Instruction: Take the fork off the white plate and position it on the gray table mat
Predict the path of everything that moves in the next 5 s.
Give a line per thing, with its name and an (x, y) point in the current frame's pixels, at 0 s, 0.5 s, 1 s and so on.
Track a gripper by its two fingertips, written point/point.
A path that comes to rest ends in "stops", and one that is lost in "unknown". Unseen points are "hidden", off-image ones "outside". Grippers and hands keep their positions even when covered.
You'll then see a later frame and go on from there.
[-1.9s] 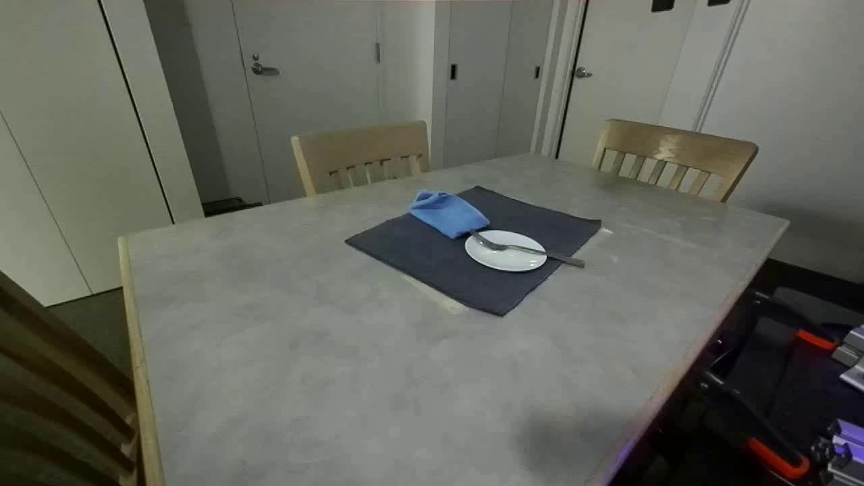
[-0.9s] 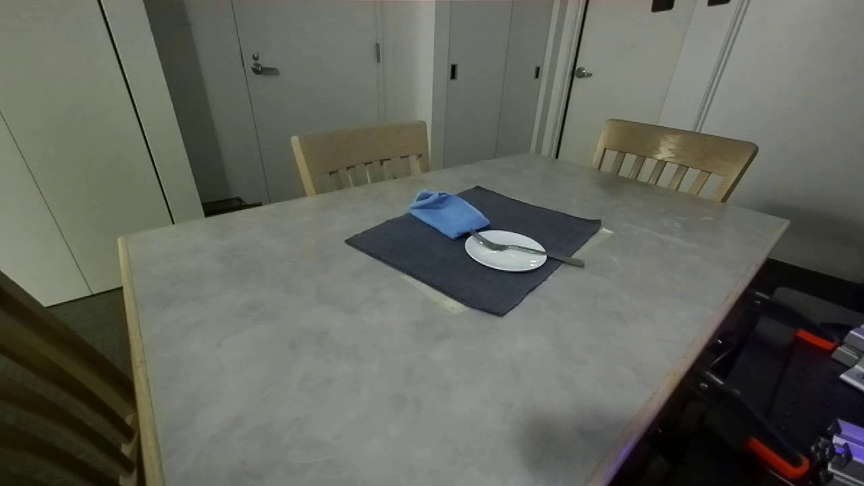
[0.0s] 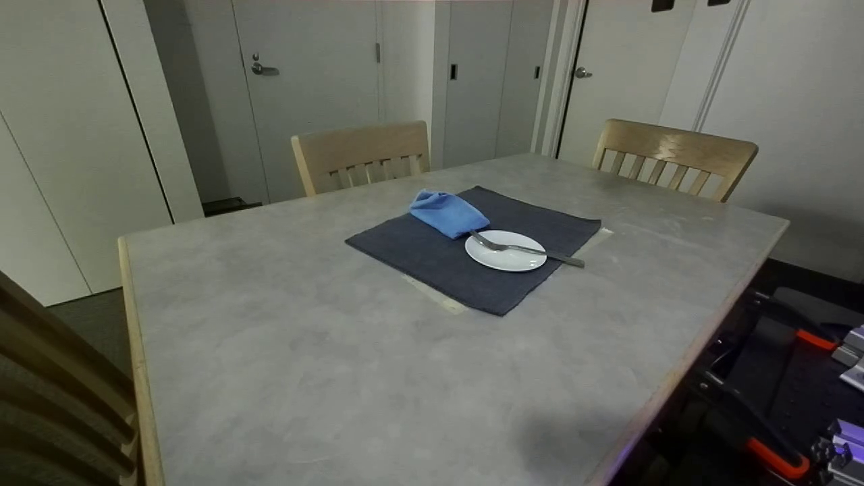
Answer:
gripper: (713, 4)/(663, 9) (712, 5)/(663, 10) (698, 42)/(652, 45) (644, 121)/(602, 120) (633, 147)/(596, 142) (602, 157)/(566, 152) (567, 202)/(544, 204) (564, 212)/(542, 218) (563, 214)/(546, 231) (547, 225)/(534, 245) (536, 225)/(527, 245)

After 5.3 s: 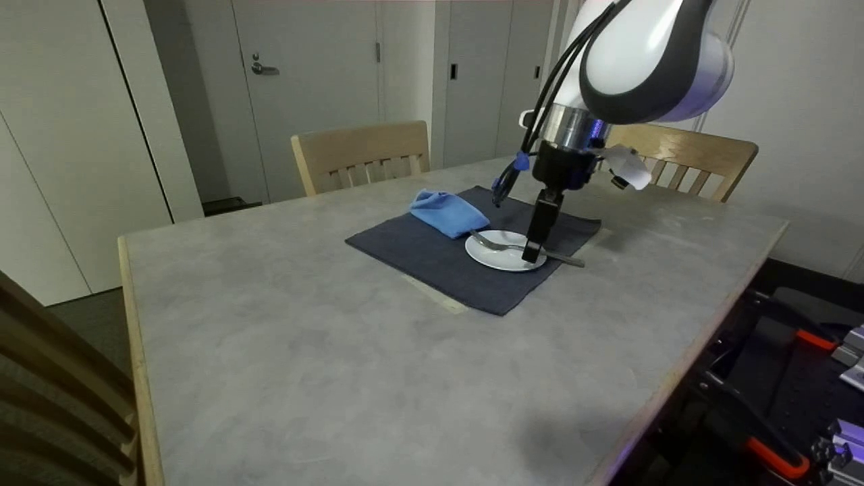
silver fork: (527, 250) (527, 250) (526, 250) (525, 250) (522, 250) (522, 250) (534, 239) (537, 233) stops
gripper: (535, 237)/(529, 259) (532, 240)/(528, 263) (523, 240)/(517, 263) (515, 242)/(510, 257) (509, 248)/(508, 250) (509, 248)/(508, 249) (522, 236)/(521, 238) (527, 230)/(526, 232) (525, 228)/(524, 230) (524, 225)/(522, 226) (531, 225)/(529, 227)

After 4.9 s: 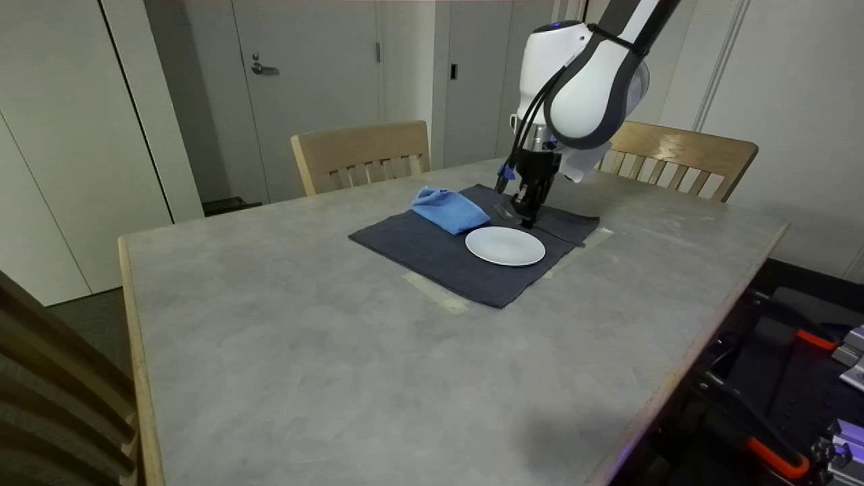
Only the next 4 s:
silver fork: (536, 228) (560, 232) (564, 238) (561, 238) (558, 236) (556, 235) (554, 234) (549, 234) (544, 235)
dark gray table mat: (477, 243) (499, 240) (503, 243) (502, 243) (501, 243) stops
blue cloth napkin: (450, 209) (471, 208) (476, 209) (475, 209) (474, 209) stops
gripper: (528, 225)/(527, 227) (552, 229)/(550, 230) (555, 233)/(553, 235) (544, 236)/(542, 238) (545, 236)/(543, 237) (544, 235)/(543, 237) (542, 235)/(541, 236) (540, 232)/(535, 237) (545, 216)/(531, 234)

